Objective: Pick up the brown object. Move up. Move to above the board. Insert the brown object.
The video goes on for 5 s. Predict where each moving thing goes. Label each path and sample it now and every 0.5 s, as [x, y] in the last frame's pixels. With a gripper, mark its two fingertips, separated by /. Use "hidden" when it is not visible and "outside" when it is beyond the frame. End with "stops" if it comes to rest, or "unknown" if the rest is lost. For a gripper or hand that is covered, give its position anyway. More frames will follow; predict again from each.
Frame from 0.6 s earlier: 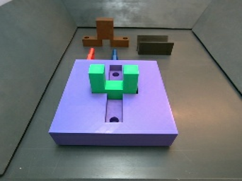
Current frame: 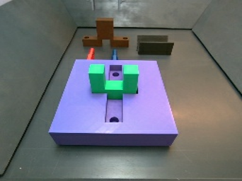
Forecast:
brown T-shaped block: [105, 35] [105, 35] [105, 35] [105, 35] [103, 34] [102, 34] [101, 33] [101, 31] hidden hidden hidden
gripper: [118, 9]/[94, 9] [116, 16]/[92, 16] [115, 21]/[92, 20] [114, 27]/[92, 26] [109, 28]/[96, 28] [106, 28]/[96, 27] [105, 28]/[96, 27] [105, 27]/[95, 26] [105, 11]/[94, 11] outside outside

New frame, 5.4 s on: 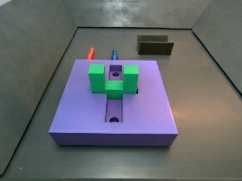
brown T-shaped block: hidden hidden [114, 2] [115, 18] [117, 28] [120, 38] [120, 47] [115, 53] [113, 63] [114, 75] [114, 81]
gripper: outside outside outside outside [116, 9]/[104, 3] [120, 18]/[114, 11] [119, 30]/[118, 21] [115, 35]/[117, 26] [113, 45]/[115, 35] [115, 59]/[116, 49] [115, 67]/[117, 56]

